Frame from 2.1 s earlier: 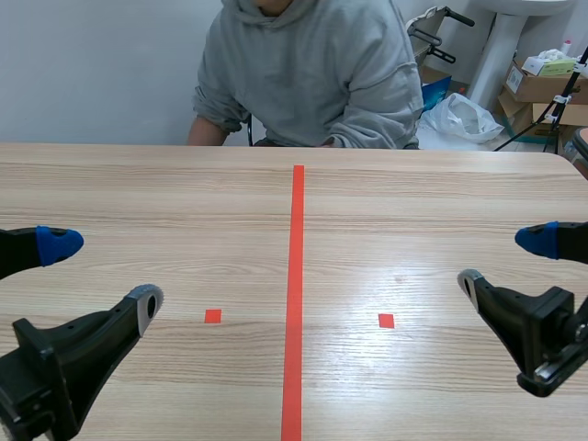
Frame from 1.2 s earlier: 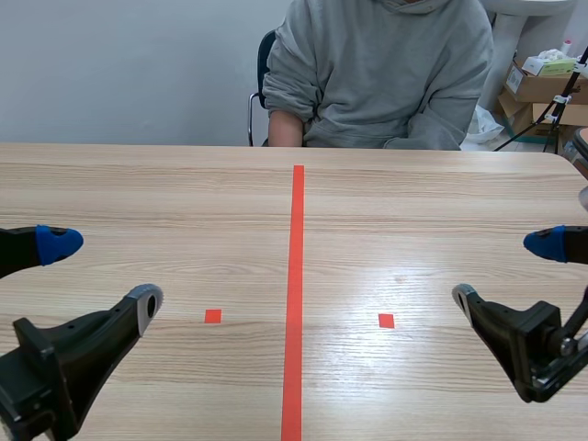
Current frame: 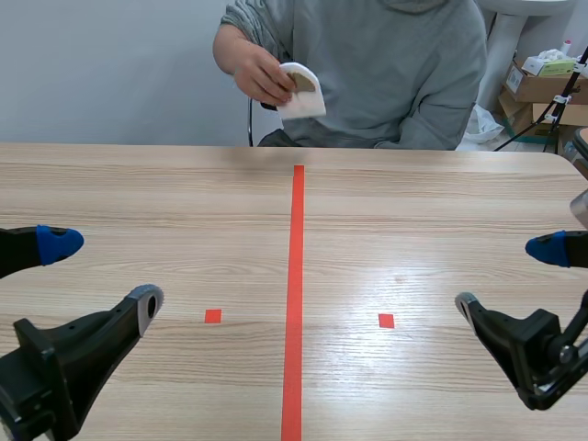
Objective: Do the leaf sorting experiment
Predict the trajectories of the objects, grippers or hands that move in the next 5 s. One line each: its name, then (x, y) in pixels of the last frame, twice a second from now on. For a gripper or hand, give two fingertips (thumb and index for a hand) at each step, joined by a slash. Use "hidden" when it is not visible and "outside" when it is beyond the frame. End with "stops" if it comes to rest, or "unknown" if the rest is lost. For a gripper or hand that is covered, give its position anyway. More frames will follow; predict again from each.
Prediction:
white plaque with ginkgo leaf: (300, 91) (291, 241) (292, 243) (292, 243) (292, 243) (292, 243) (292, 243) (291, 243) (287, 239) (283, 235) (262, 228)
hand on the left: (288, 78)/(295, 88) (276, 211)/(271, 230) (259, 175)/(203, 192) outside outside outside outside (402, 79)/(401, 96) outside outside outside
robot's left gripper: (81, 243)/(152, 285) (81, 243)/(152, 285) (81, 243)/(152, 285) (81, 243)/(152, 285) (82, 244)/(152, 287) (145, 229)/(196, 283) (246, 219)/(283, 264) (300, 227)/(338, 272) (301, 240)/(313, 256) (309, 245)/(310, 246) (258, 210)/(259, 211)

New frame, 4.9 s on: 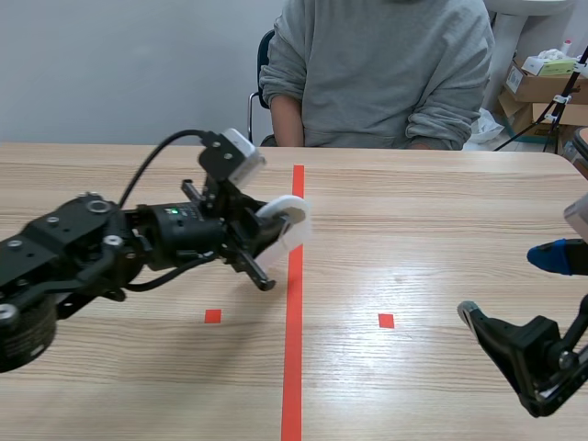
white plaque with ginkgo leaf: (280, 232) (190, 213) (99, 194) (87, 202) (95, 218) stops
white sprig plaque with green brick: hidden hidden hidden hidden hidden hidden hidden (328, 93) (312, 184) (299, 249) (297, 253)
hand on the left: outside outside outside outside outside outside outside (324, 72)/(331, 82) (314, 159)/(319, 171) (304, 210)/(314, 218) outside
robot's left gripper: (288, 219)/(289, 220) (127, 186)/(128, 186) (77, 167)/(78, 167) (88, 199)/(89, 199) (52, 193)/(115, 195) (57, 164)/(120, 181) (119, 245)/(177, 304) (93, 295)/(156, 367) (66, 283)/(134, 343) (66, 286)/(134, 349) (66, 286)/(134, 349)
robot's right gripper: (459, 299)/(528, 252) (459, 296)/(528, 250) (460, 298)/(528, 251) (460, 298)/(528, 251) (460, 298)/(528, 251) (460, 299)/(528, 253) (460, 292)/(528, 246) (458, 299)/(526, 252) (458, 312)/(525, 263) stops

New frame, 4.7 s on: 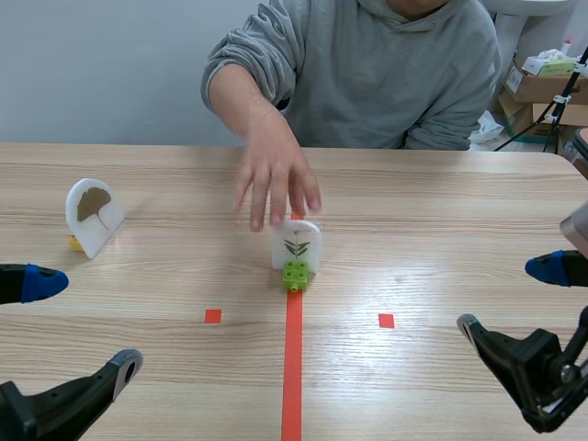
white sprig plaque with green brick: (297, 253) (297, 253) (297, 253) (297, 253) (297, 253) (297, 253) (297, 253) (297, 253) (313, 242) (334, 228) (384, 213)
robot's left gripper: (66, 286)/(134, 349) (66, 286)/(134, 349) (66, 286)/(134, 349) (66, 286)/(134, 349) (66, 286)/(134, 349) (66, 290)/(133, 353) (67, 300)/(143, 348) stops
robot's right gripper: (458, 313)/(525, 265) (458, 313)/(525, 265) (458, 313)/(525, 265) (464, 306)/(534, 261) (473, 327)/(541, 279) (441, 266)/(485, 219) (351, 243)/(381, 200) (272, 265)/(301, 221) (283, 243)/(298, 223) (290, 231)/(293, 228) (391, 196)/(394, 194)

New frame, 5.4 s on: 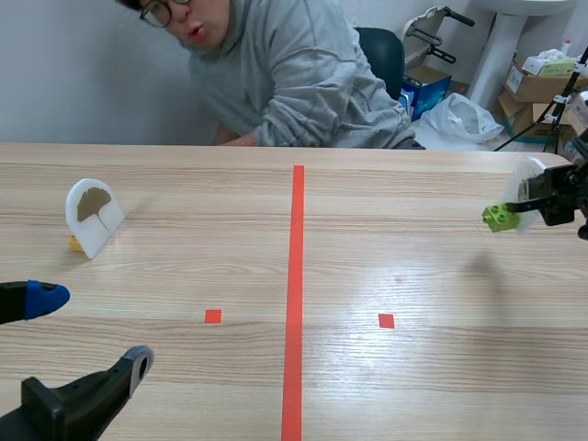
white sprig plaque with green brick: (518, 197) (537, 234) (541, 243) stops
white plaque with fern leaf: hidden hidden hidden hidden hidden (294, 96) (306, 138) (295, 243) stops
hand on the left: outside outside outside outside outside (290, 78)/(304, 109) (328, 139)/(307, 168) (320, 267)/(272, 258) (318, 232)/(263, 229) (317, 211)/(257, 212) outside
robot's left gripper: (68, 300)/(144, 347) (69, 292)/(145, 339) (69, 292)/(145, 339) (69, 293)/(145, 340) (69, 293)/(145, 340) (69, 282)/(145, 332) (70, 281)/(146, 329) (70, 282)/(146, 330) (70, 289)/(145, 338) stops
robot's right gripper: (532, 179)/(536, 178) (557, 214)/(561, 214) (555, 227)/(572, 226) (530, 242)/outside (488, 233)/(557, 210) (441, 300)/(502, 247) (424, 315)/(480, 251) (425, 316)/(482, 252) (420, 316)/(479, 254) (427, 319)/(485, 255) (431, 320)/(488, 255)

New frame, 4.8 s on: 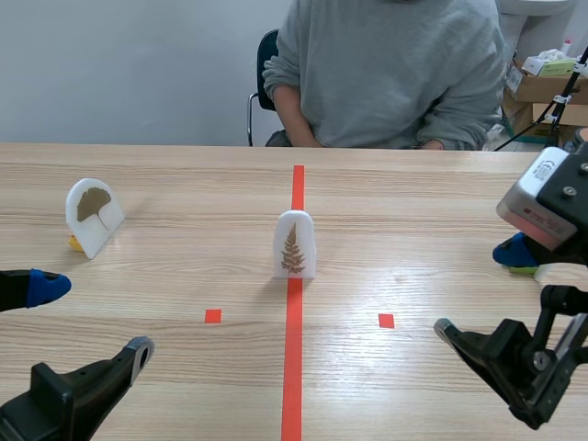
white plaque with fern leaf: (295, 245) (295, 245) (295, 245) (295, 245) (295, 245) (295, 245) (293, 245) (291, 245) (290, 248) (299, 243) (366, 227)
robot's right gripper: (431, 320)/(488, 255) (431, 320)/(488, 255) (431, 320)/(488, 255) (449, 317)/(505, 249) (452, 240)/(500, 192) (337, 242)/(369, 196) (268, 254)/(302, 212) (264, 252)/(295, 213) (276, 253)/(284, 243) (281, 250)/(283, 247) (361, 235)/(364, 233)

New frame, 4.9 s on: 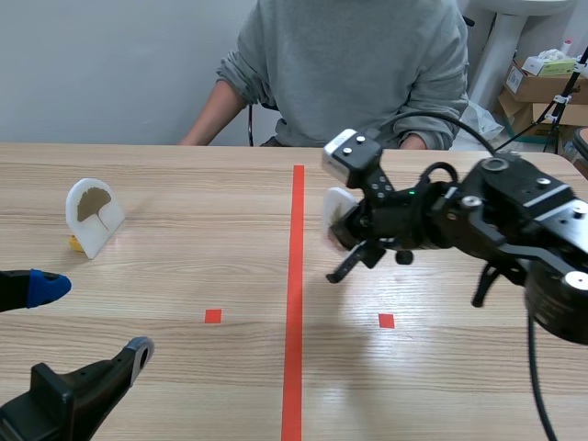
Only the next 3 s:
white plaque with fern leaf: (342, 221) (462, 251) (549, 284) (568, 307) stops
robot's right gripper: (332, 227)/(336, 224) (478, 261)/(482, 260) (551, 279)/(556, 278) (558, 299)/(580, 299) (531, 301)/outside (538, 311)/outside (440, 277)/(510, 231)

